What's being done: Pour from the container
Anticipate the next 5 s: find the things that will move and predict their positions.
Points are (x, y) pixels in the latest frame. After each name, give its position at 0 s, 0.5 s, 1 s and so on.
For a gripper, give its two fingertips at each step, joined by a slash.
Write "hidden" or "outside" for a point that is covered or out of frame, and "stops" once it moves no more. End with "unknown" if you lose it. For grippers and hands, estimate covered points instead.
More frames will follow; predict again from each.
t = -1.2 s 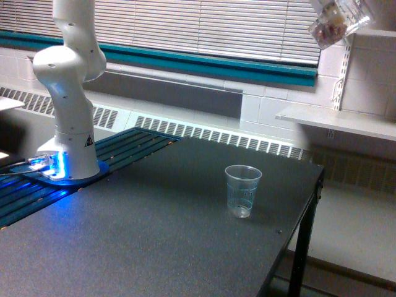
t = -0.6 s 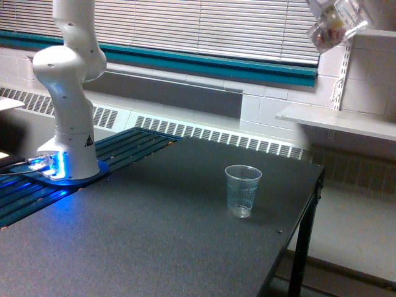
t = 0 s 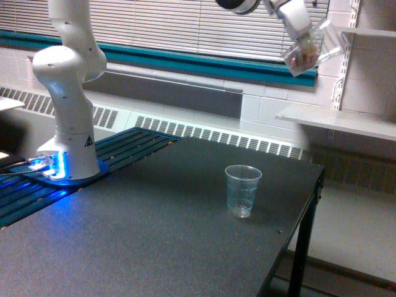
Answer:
clear plastic container: (314, 48) (286, 78) (263, 99) (244, 114) (229, 124) (217, 132) (212, 137) (211, 139) (211, 141) (212, 140) (213, 136)
red and white beans: (302, 61) (274, 89) (251, 109) (232, 123) (218, 133) (206, 140) (202, 143) (204, 146) (207, 147) (214, 158) (230, 185)
gripper: (315, 59)/(314, 59) (286, 88)/(286, 88) (258, 114)/(258, 113) (241, 124)/(242, 123) (227, 134)/(228, 133) (216, 141)/(216, 140) (211, 145)/(211, 144) (209, 149)/(209, 148) (210, 149)/(210, 148) (209, 147)/(209, 146) (211, 144)/(211, 143)

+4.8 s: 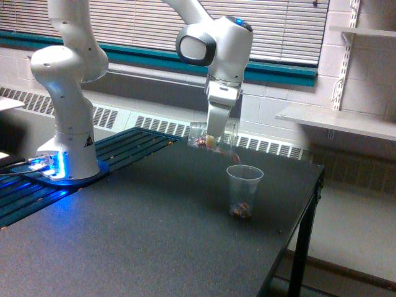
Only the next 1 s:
red and white beans: (223, 172) (240, 204) (241, 205)

